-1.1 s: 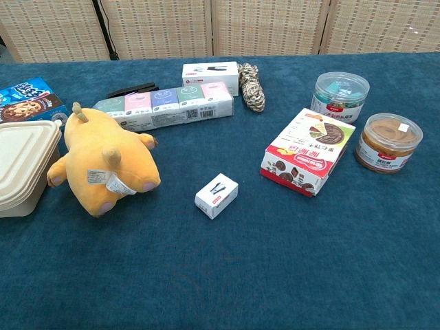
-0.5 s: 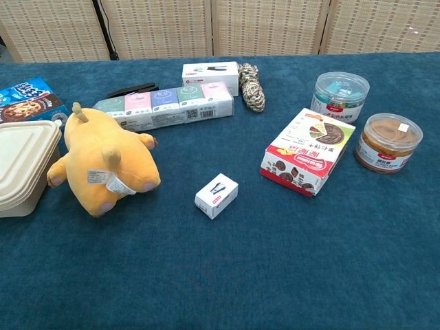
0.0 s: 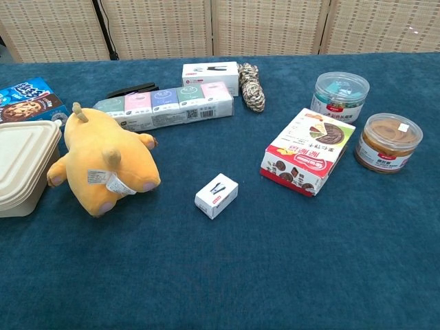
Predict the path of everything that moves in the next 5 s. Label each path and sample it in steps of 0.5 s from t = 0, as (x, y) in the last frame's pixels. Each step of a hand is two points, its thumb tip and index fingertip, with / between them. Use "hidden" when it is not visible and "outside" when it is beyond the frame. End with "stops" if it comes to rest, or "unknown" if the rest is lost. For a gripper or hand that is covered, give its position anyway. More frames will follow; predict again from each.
stack of beige food containers: (22, 166) (22, 166) (22, 166) (22, 166) (22, 166) (16, 163) (14, 172) stops
five-fingered robot hand: outside (28, 145)/(78, 59) (169, 199)/(209, 122) (166, 193)/(196, 130) (153, 164)/(175, 115) (126, 140)/(161, 86) (132, 194)/(197, 119) (160, 188)/(200, 129) (156, 156)/(181, 113) (144, 149)/(184, 95) (158, 197)/(202, 135)

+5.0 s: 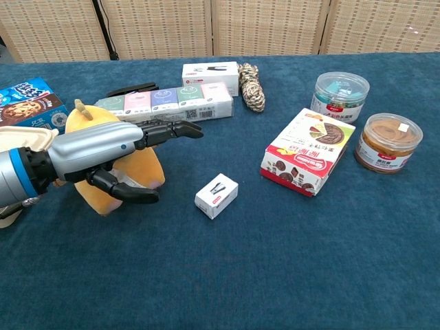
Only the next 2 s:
yellow plush toy: (109, 158) (109, 154) (107, 145) (107, 155) (107, 155)
five-fingered robot hand: (158, 197)/(202, 135) (157, 176)/(190, 123) (150, 147)/(175, 101) (116, 141)/(170, 86) (38, 129)/(81, 20)

